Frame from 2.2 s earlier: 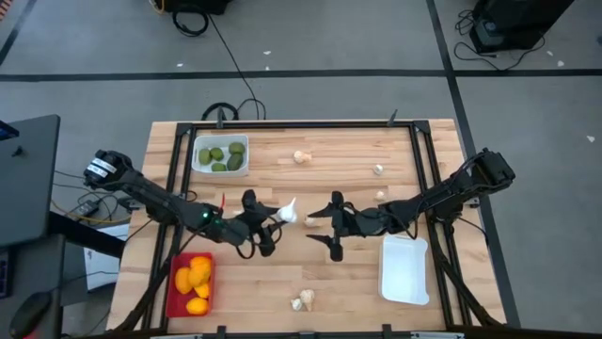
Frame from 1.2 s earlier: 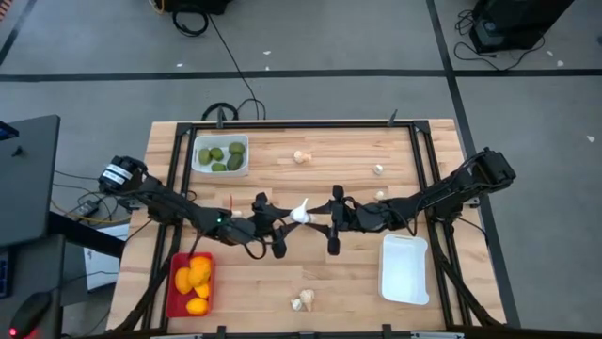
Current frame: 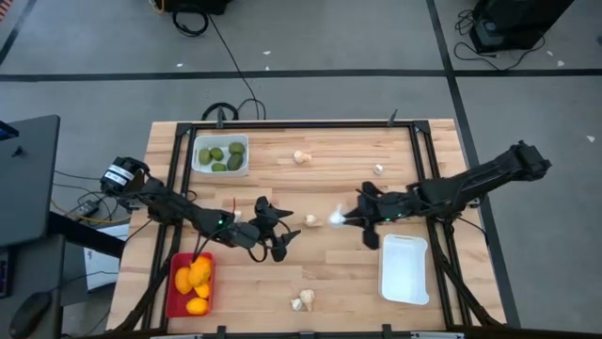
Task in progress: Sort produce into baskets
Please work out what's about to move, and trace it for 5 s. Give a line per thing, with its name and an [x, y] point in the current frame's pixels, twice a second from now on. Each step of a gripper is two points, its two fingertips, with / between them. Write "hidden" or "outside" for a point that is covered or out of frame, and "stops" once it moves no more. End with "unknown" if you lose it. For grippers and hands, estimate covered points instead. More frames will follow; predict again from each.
white garlic bulb with long stem: [337, 218] [389, 245] hidden hidden hidden hidden hidden hidden [393, 248] stops
small white garlic bulb: [237, 214] [237, 214] [237, 214] [237, 214] [239, 215] [241, 215] [251, 215] [282, 217] [294, 222] [302, 228] [304, 227]
robot's left gripper: [294, 213]/[301, 231] [293, 214]/[300, 231] [292, 213]/[300, 230] [277, 209]/[285, 226] [236, 205]/[247, 218] [229, 208]/[239, 218] [251, 212]/[254, 217] [286, 214]/[288, 220] [295, 218]/[296, 225] [307, 224]/[307, 231] [307, 223]/[308, 230]
robot's right gripper: [343, 222]/[343, 218] [397, 246]/[396, 243] [403, 250]/[403, 245] [402, 259]/[402, 248] [386, 263]/[383, 251] [381, 259]/[379, 247] [372, 244]/[371, 232] [336, 236]/[337, 222] [309, 231]/[311, 218] [305, 236]/[306, 221] [305, 232]/[306, 222]

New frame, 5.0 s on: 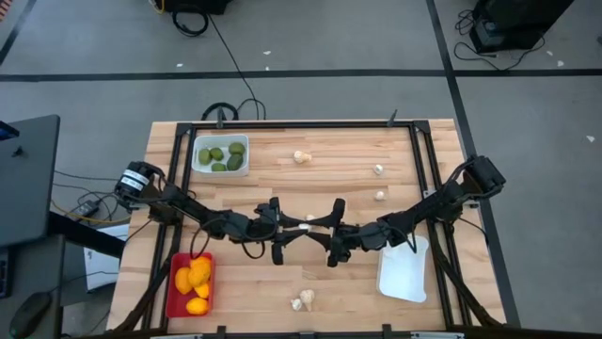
small white garlic bulb: [304, 227] [308, 225] [342, 238] hidden hidden hidden hidden hidden [412, 249] stops
beige garlic bulb: [302, 157] [302, 157] [302, 157] [302, 157] [302, 157] [302, 157] [302, 157] [306, 157] [312, 157] [323, 169] [335, 189]
robot's left gripper: [307, 223]/[308, 230] [307, 221]/[308, 233] [307, 208]/[311, 223] [306, 175]/[311, 187] [301, 159]/[307, 172] [300, 149]/[306, 162] [299, 148]/[304, 161] [296, 148]/[301, 159] [304, 150]/[307, 156] [338, 174]/[339, 181] [350, 192]/[350, 200]
robot's right gripper: [305, 232]/[306, 222] [308, 228]/[309, 223] [338, 239]/[338, 233] [394, 253]/[394, 248] [408, 253]/[410, 244] [404, 254]/[407, 240] [401, 252]/[402, 238] [403, 254]/[403, 239] [387, 230]/[387, 214] [366, 203]/[369, 187] [358, 212]/[358, 197]

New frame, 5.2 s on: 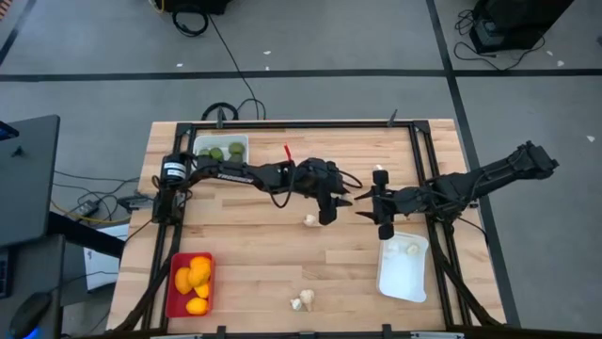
beige garlic bulb: [340, 197] [342, 198] [355, 201] [377, 220] [397, 243] [407, 263] [401, 281] stops
robot's left gripper: [351, 194]/[351, 203] [350, 197]/[351, 206] [351, 194]/[352, 208] [344, 194]/[344, 212] [340, 195]/[340, 213] [327, 207]/[326, 225] [315, 210]/[314, 228] [314, 212]/[313, 227] [314, 215]/[313, 225] [327, 216]/[326, 225] [338, 230]/[337, 240]
robot's right gripper: [356, 212]/[355, 199] [352, 206]/[352, 203] [357, 204]/[357, 204] [378, 217]/[378, 216] [402, 242]/[402, 241] [406, 254]/[405, 249] [394, 262]/[395, 254] [376, 257]/[376, 247] [364, 244]/[365, 234] [357, 246]/[359, 236] [347, 242]/[350, 232]

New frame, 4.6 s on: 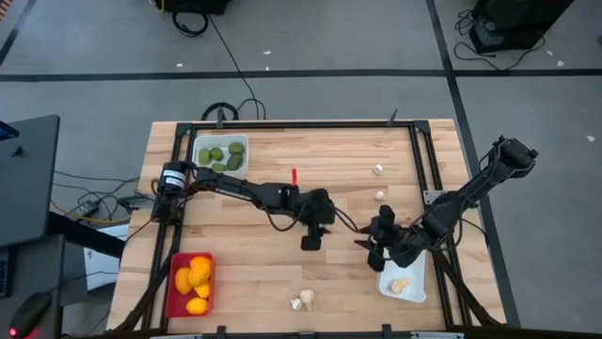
cream garlic bulb: hidden hidden hidden [348, 241] [379, 254] [409, 266] [411, 277] stops
robot's left gripper: [331, 221]/[330, 230] [339, 230]/[337, 240] [341, 231]/[340, 241] [340, 230]/[339, 244] [336, 232]/[334, 248] [334, 242]/[332, 258] [314, 265]/[312, 281] [314, 283]/[312, 300] [311, 286]/[310, 303] [313, 286]/[312, 303] [311, 281]/[311, 291]
robot's right gripper: [355, 242]/[357, 232] [346, 243]/[349, 233] [345, 239]/[346, 236] [355, 242]/[355, 241] [399, 265]/[398, 263] [415, 265]/[415, 260] [408, 273]/[405, 264] [403, 274]/[398, 265] [404, 277]/[400, 268] [404, 277]/[399, 267] [400, 274]/[396, 265]

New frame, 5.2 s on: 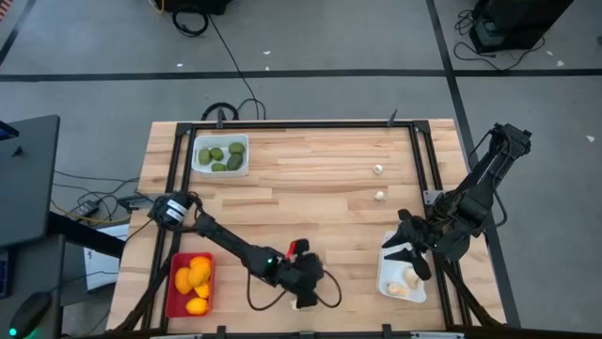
cream garlic bulb: hidden [341, 246] [346, 236] [346, 237] [363, 247] [390, 264] [404, 273] [399, 269] [394, 266] hidden hidden
small white garlic bulb: [296, 304] [296, 304] [296, 304] [296, 304] hidden hidden hidden hidden hidden hidden [340, 269]
robot's left gripper: [319, 269]/[321, 277] [342, 241]/[345, 250] [347, 228]/[350, 237] [347, 228]/[351, 238] [346, 231]/[352, 249] [334, 260]/[337, 280] [319, 285]/[319, 305] [296, 295]/[295, 314] [298, 292]/[297, 309] [304, 287]/[304, 295] [336, 263]/[337, 272]
robot's right gripper: [385, 259]/[383, 249] [373, 258]/[372, 247] [360, 248]/[360, 237] [356, 243]/[356, 239] [363, 249]/[363, 249] [415, 274]/[415, 274] [417, 274]/[415, 266] [414, 273]/[412, 263] [408, 272]/[406, 262] [395, 265]/[393, 255] [374, 252]/[374, 242]

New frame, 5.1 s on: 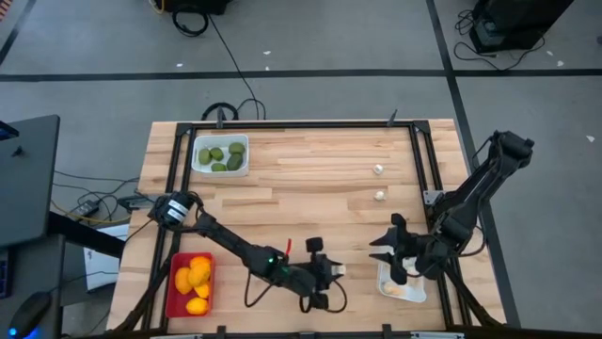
small white garlic bulb: [340, 269] [343, 269] [346, 269] [349, 268] hidden hidden hidden [413, 261] stops
robot's left gripper: [341, 263]/[342, 272] [351, 259]/[351, 267] [353, 260]/[353, 268] [354, 260]/[354, 270] [344, 251]/[346, 267] [344, 243]/[347, 259] [342, 232]/[347, 248] [346, 203]/[350, 217] [349, 187]/[351, 202] [336, 183]/[338, 196] [328, 178]/[330, 191]
robot's right gripper: [370, 254]/[371, 244] [355, 262]/[356, 252] [353, 271]/[351, 260] [350, 266]/[350, 264] [380, 266]/[380, 263] [404, 258]/[405, 250] [394, 249]/[395, 238] [385, 198]/[392, 188] [378, 194]/[384, 185] [376, 197]/[383, 189] [376, 200]/[380, 196]

